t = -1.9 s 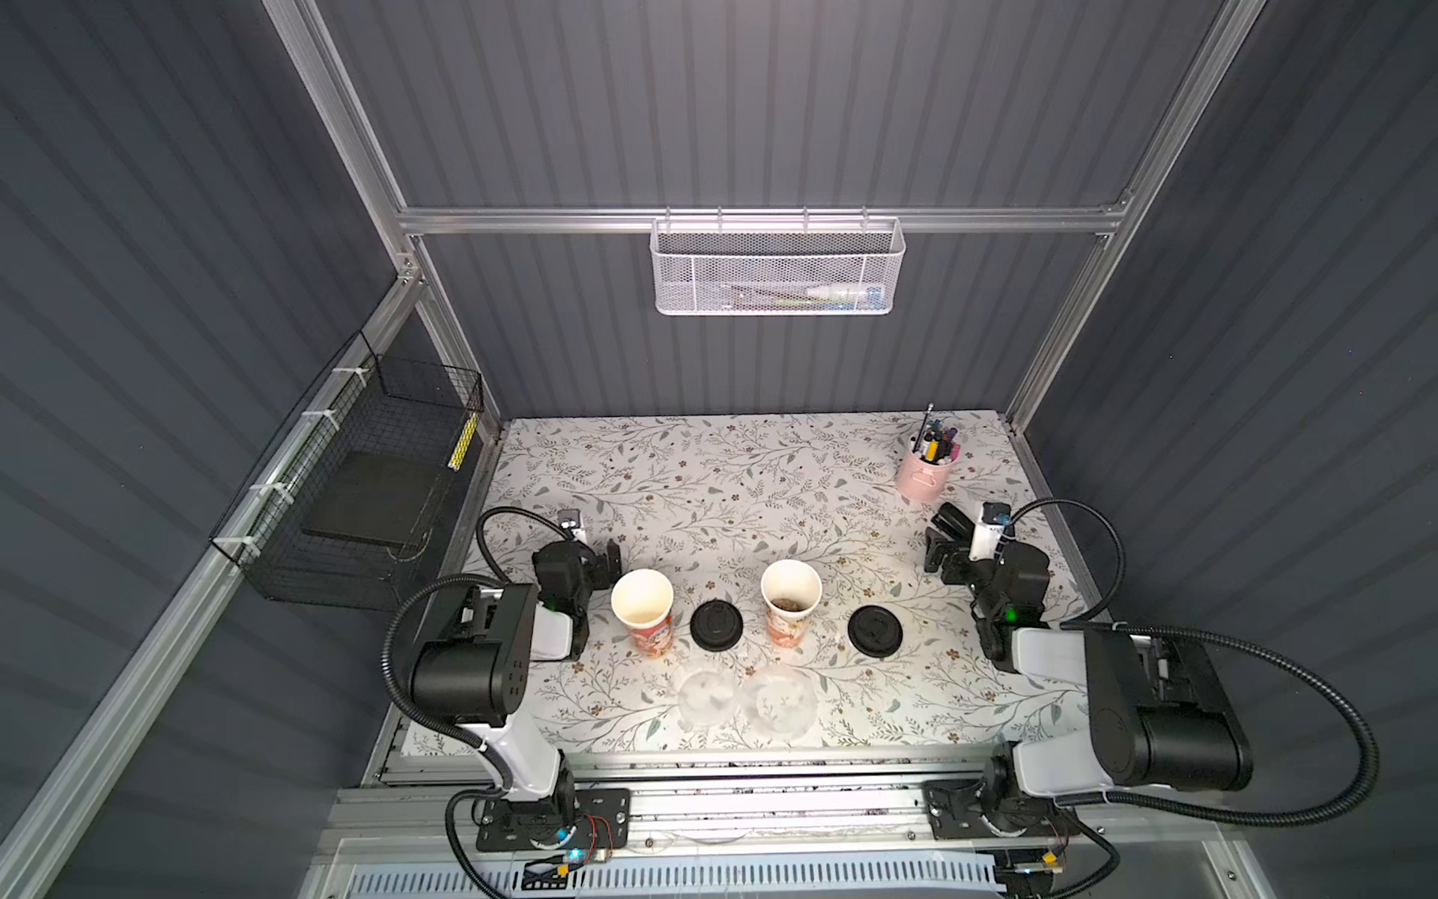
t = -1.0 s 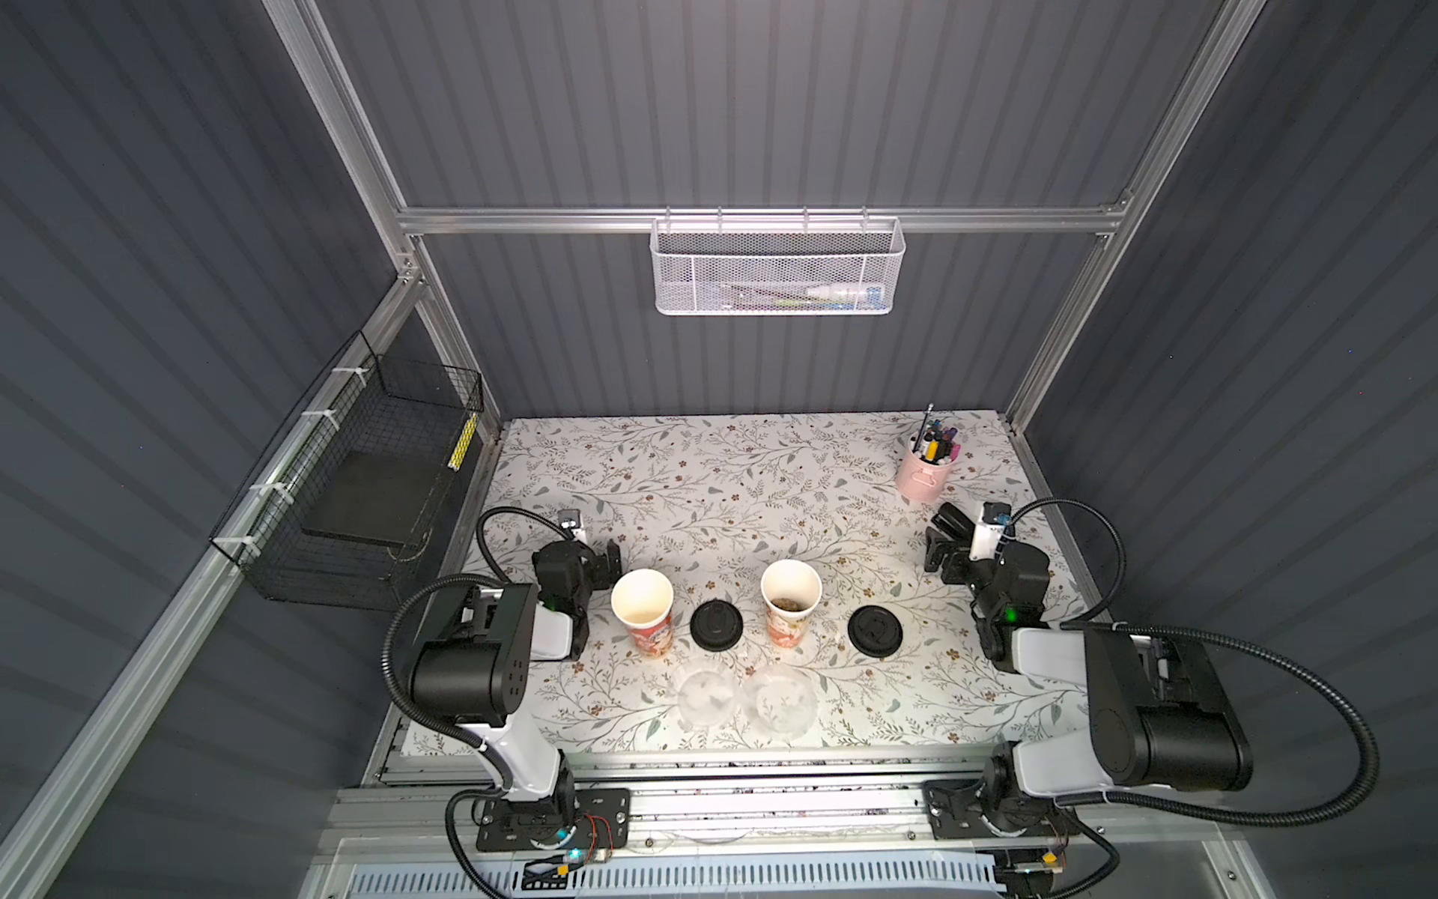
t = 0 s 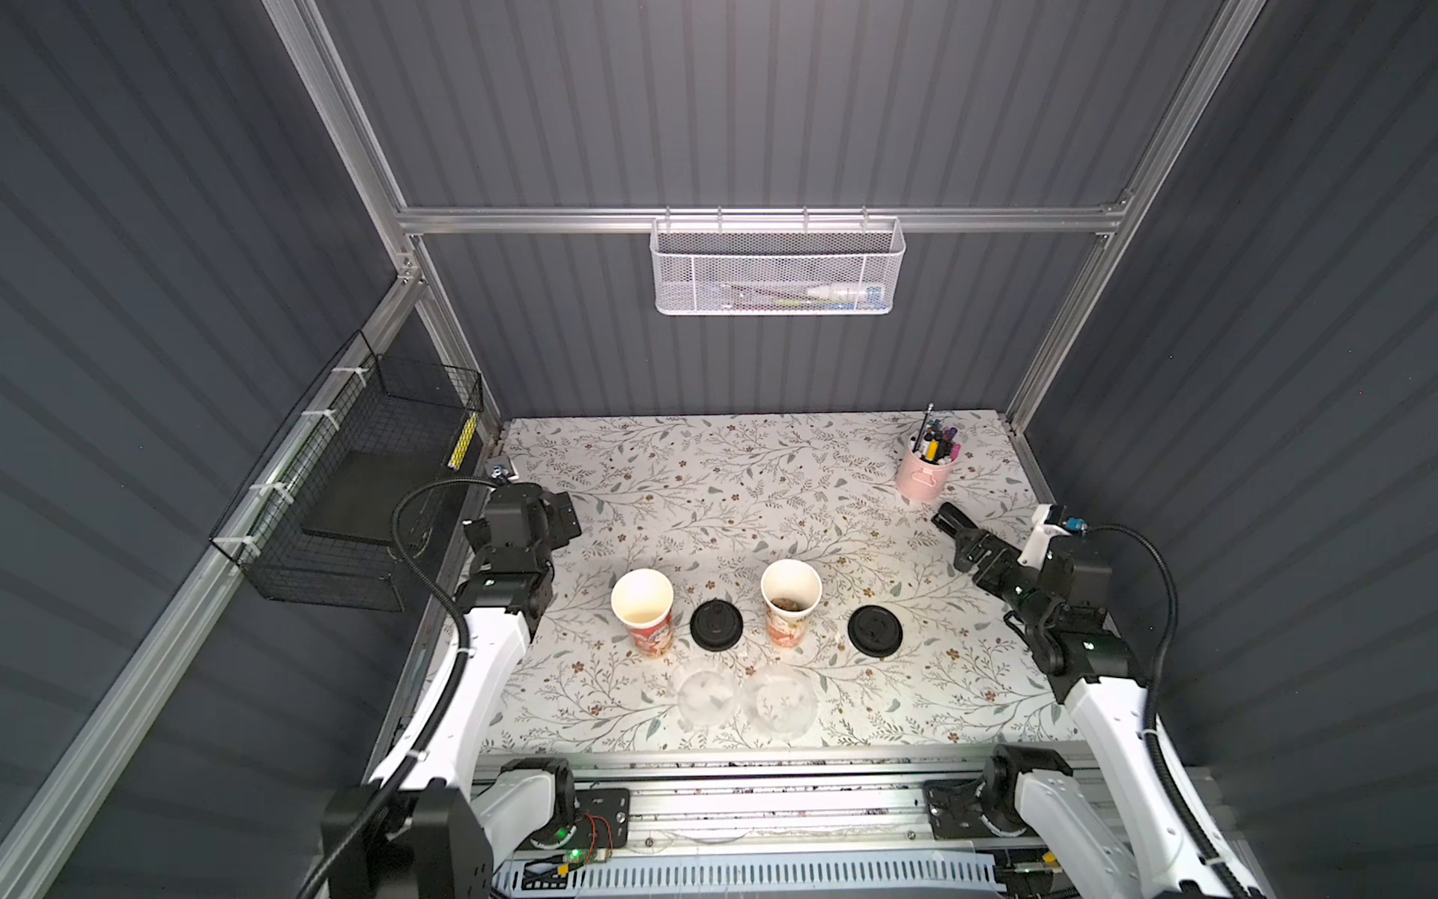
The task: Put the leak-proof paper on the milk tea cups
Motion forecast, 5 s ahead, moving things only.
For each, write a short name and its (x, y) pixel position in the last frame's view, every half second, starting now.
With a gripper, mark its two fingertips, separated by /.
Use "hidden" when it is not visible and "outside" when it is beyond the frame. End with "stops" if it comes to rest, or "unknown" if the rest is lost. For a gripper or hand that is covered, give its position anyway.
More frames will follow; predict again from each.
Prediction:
round translucent leak-proof paper: (782, 701) (782, 701) (782, 701) (782, 701) (783, 701) (787, 701) (793, 701) (796, 702) (798, 705) (800, 702) (850, 645)
robot's left gripper: (494, 518)/(556, 499) (529, 525)/(590, 501) (704, 622)/(764, 626) (716, 698)/(755, 699) (720, 714)/(748, 712) (741, 714)/(762, 711) (759, 714)/(767, 712) (765, 711)/(766, 711) (772, 707)/(772, 707) (785, 702)/(786, 702) (824, 641)/(825, 641)
robot's right gripper: (960, 533)/(1007, 559) (900, 608)/(943, 637) (896, 661)/(935, 693) (847, 689)/(879, 711) (827, 678)/(853, 696) (826, 683)/(851, 700) (824, 691)/(850, 708) (827, 690)/(852, 707) (847, 694)/(874, 713) (864, 690)/(895, 706) (862, 649)/(889, 652)

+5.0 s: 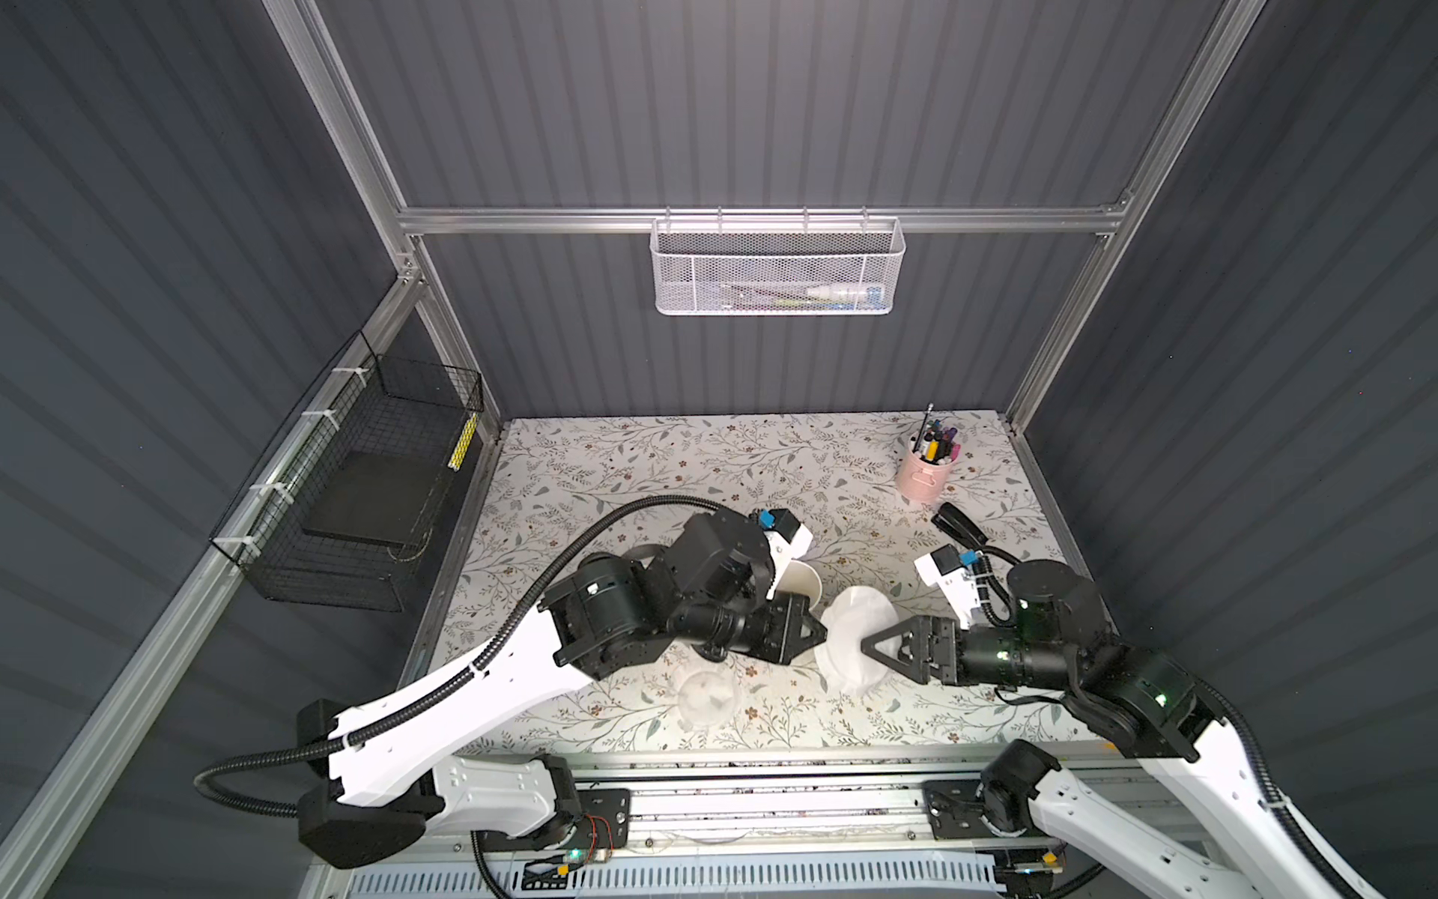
round translucent leak-proof paper: (854, 641) (858, 620) (852, 611) (845, 604) (829, 596) (804, 582) stops
robot's left gripper: (824, 635)/(824, 635) (825, 614)/(826, 614) (810, 604)/(810, 604) (804, 605)/(805, 605) (776, 592)/(798, 587) (691, 575)/(749, 558) (720, 572)/(770, 554) (732, 585)/(775, 568) (731, 584)/(776, 566) (716, 559)/(764, 539) (708, 557)/(756, 536)
robot's right gripper: (862, 645)/(888, 649) (866, 617)/(869, 629) (873, 610)/(872, 618) (875, 599)/(876, 603) (867, 591)/(867, 591) (820, 572)/(821, 572) (813, 572)/(814, 572) (815, 576)/(825, 583) (829, 569)/(862, 583) (873, 616)/(927, 636) (865, 598)/(910, 630)

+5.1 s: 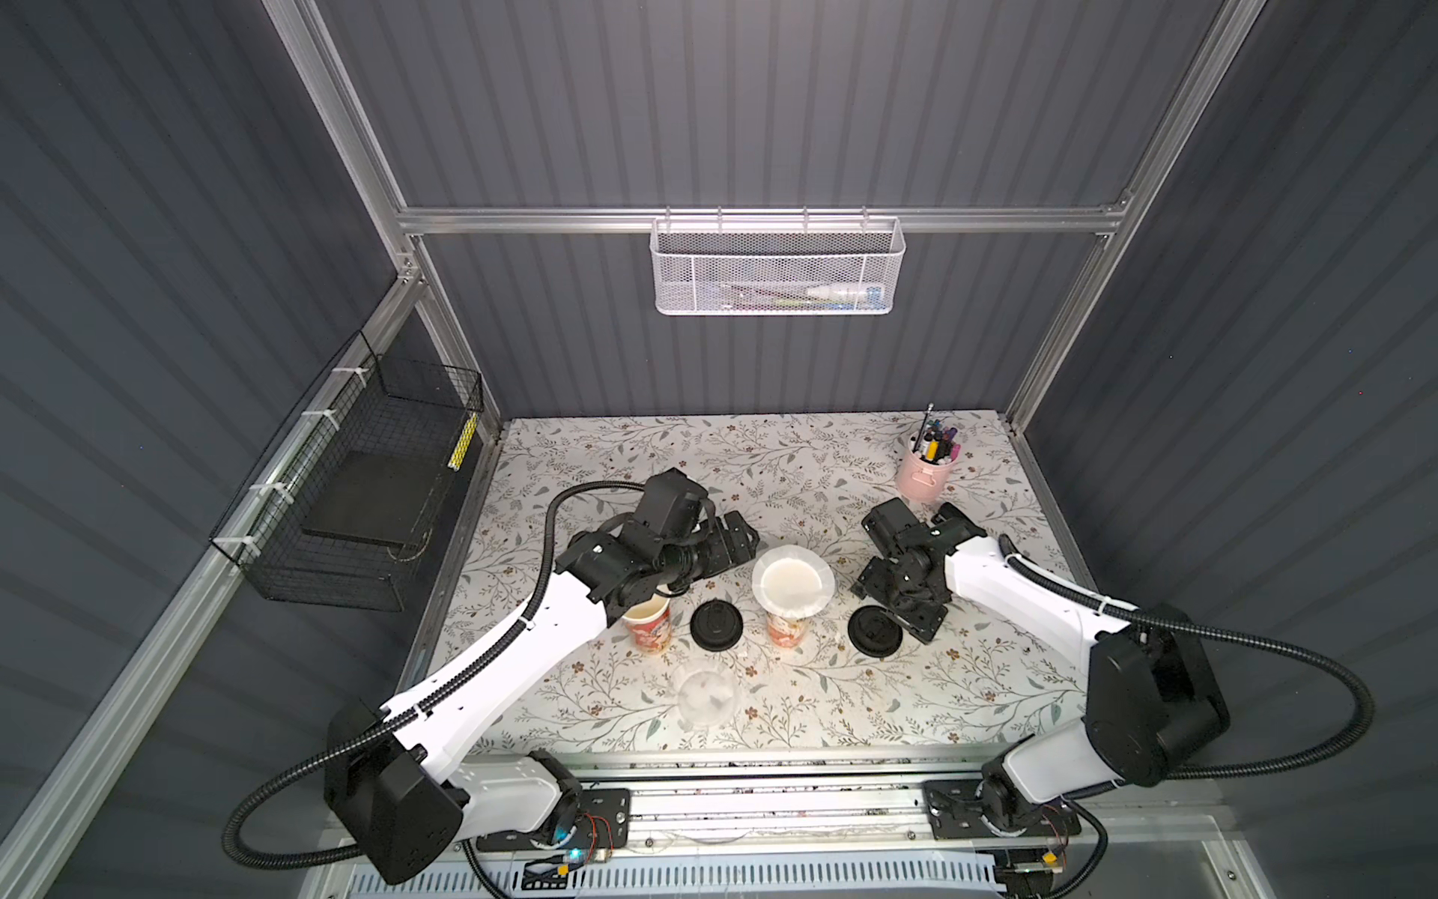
black cup lid: (874, 632) (875, 632) (877, 634) (879, 636) (885, 634) (902, 604) (893, 564) (844, 558) (807, 572) (796, 580) (793, 585)
robot's right gripper: (865, 598)/(910, 630) (858, 611)/(901, 642) (860, 618)/(899, 647) (861, 620)/(898, 647) (871, 622)/(906, 649) (887, 590)/(926, 614) (887, 548)/(933, 556) (809, 563)/(853, 553) (776, 578)/(818, 564) (773, 585)/(817, 570) (770, 591)/(814, 576)

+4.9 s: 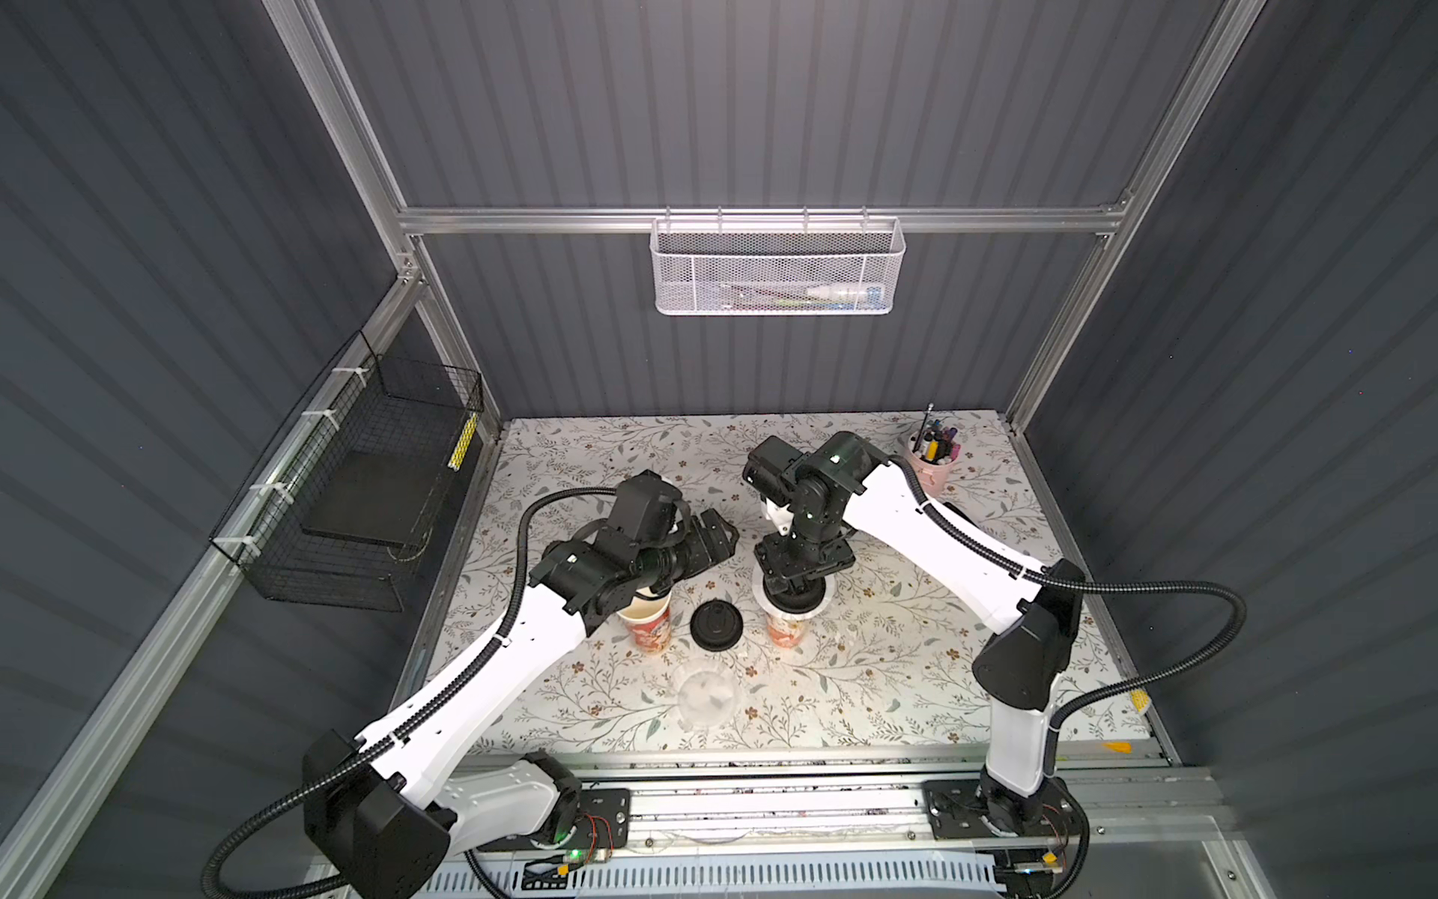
robot's left gripper: (691, 557)/(736, 532) (691, 557)/(736, 532) (695, 563)/(739, 538) (717, 573)/(759, 548) (731, 590)/(770, 567) (751, 590)/(785, 567) (763, 599)/(786, 583) stops
robot's right gripper: (770, 591)/(815, 576) (768, 592)/(814, 576) (767, 595)/(813, 579) (771, 602)/(814, 581) (775, 611)/(810, 580) (776, 611)/(808, 579) (775, 611)/(807, 578) (769, 607)/(809, 570) (780, 548)/(827, 528) (826, 611)/(851, 627) (817, 601)/(837, 616)

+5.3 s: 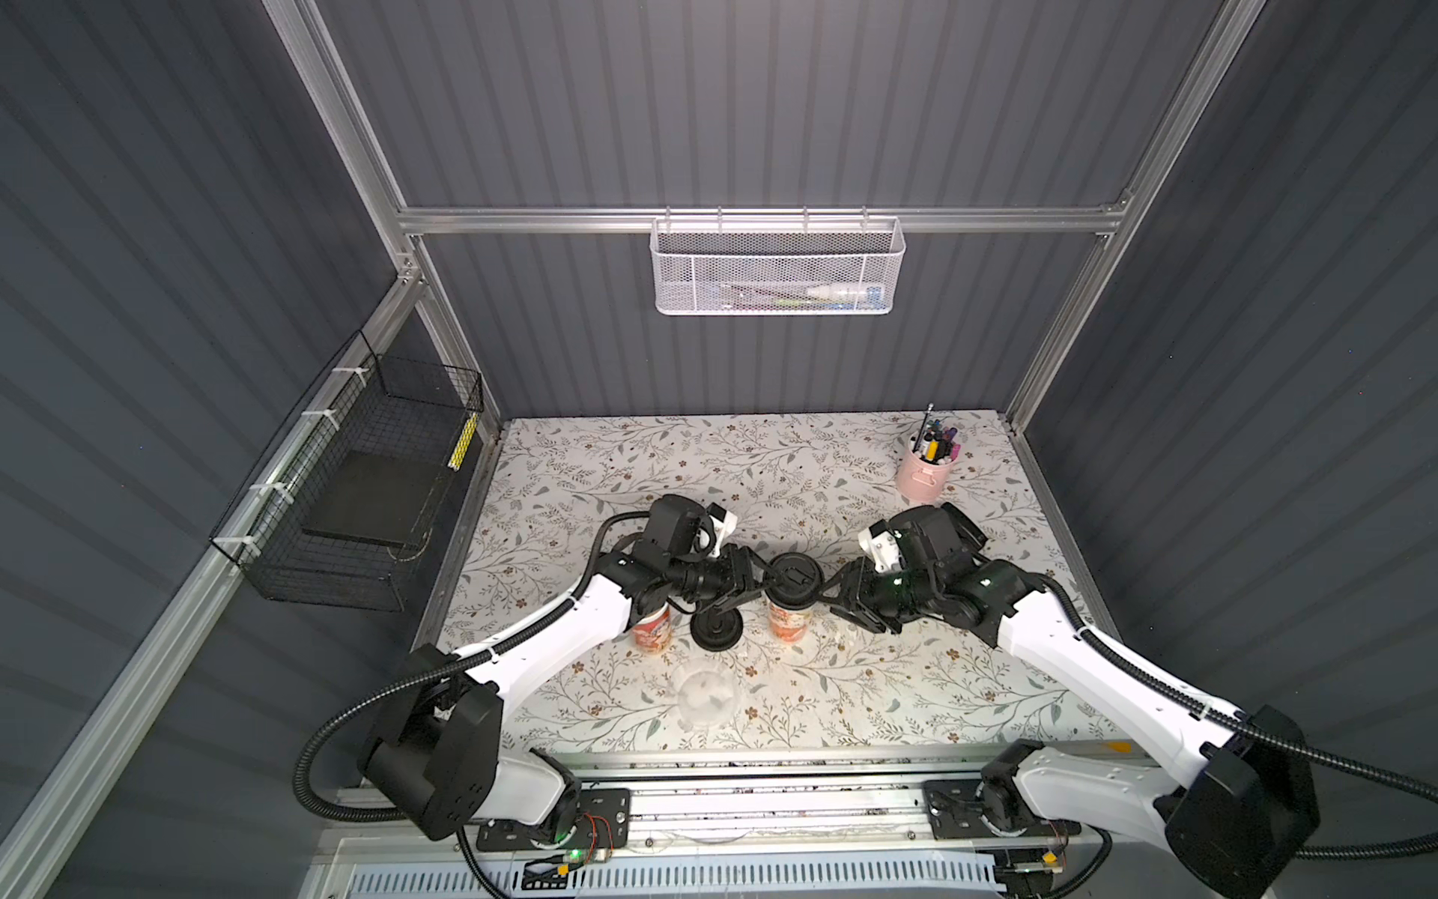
robot's left gripper: (761, 596)/(781, 583) (759, 594)/(779, 581) (760, 592)/(779, 580) (758, 593)/(779, 580) (745, 582)/(774, 565) (737, 570)/(762, 555) (747, 578)/(768, 565) (754, 576)/(769, 566) (753, 578)/(770, 567) (749, 574)/(774, 560) (738, 556)/(767, 541)
robot's right gripper: (815, 599)/(831, 611) (813, 592)/(830, 606) (808, 566)/(839, 590) (791, 570)/(819, 594) (790, 571)/(815, 594) (791, 571)/(815, 594) (791, 572)/(815, 594) (791, 573)/(815, 595) (791, 572)/(816, 595) (794, 570)/(826, 597) (807, 559)/(841, 583)

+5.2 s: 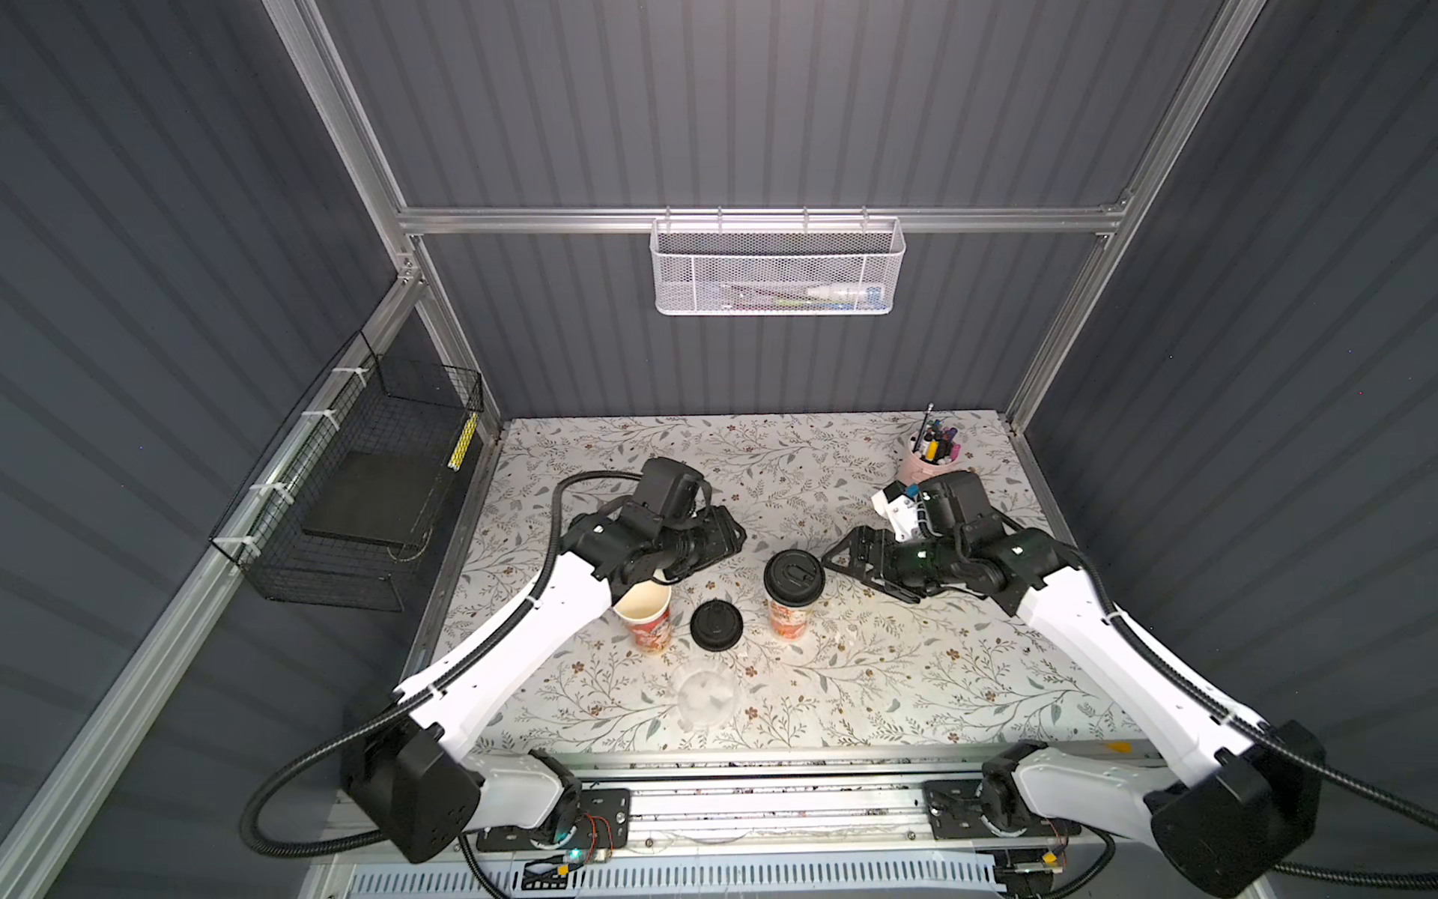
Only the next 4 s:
round translucent leak-proof paper: (791, 580) (791, 580) (791, 580) (791, 579) (791, 559) (792, 542) stops
black cup lid: (793, 578) (793, 578) (793, 578) (793, 576) (794, 555) (797, 538) stops
orange-patterned paper cup: (791, 596) (791, 596) (791, 596) (791, 594) (791, 574) (792, 558) stops
robot's left gripper: (714, 549)/(745, 534) (611, 605)/(650, 588) (599, 702)/(637, 685) (623, 709)/(656, 690) (626, 721)/(657, 701) (631, 721)/(660, 702) (648, 721)/(674, 703) stops
robot's right gripper: (823, 562)/(860, 579) (823, 645)/(859, 641) (766, 694)/(798, 692) (699, 691)/(732, 690) (727, 707)/(762, 706) (732, 704)/(766, 706) (729, 692)/(760, 696) (717, 690)/(734, 693) (729, 694)/(730, 694)

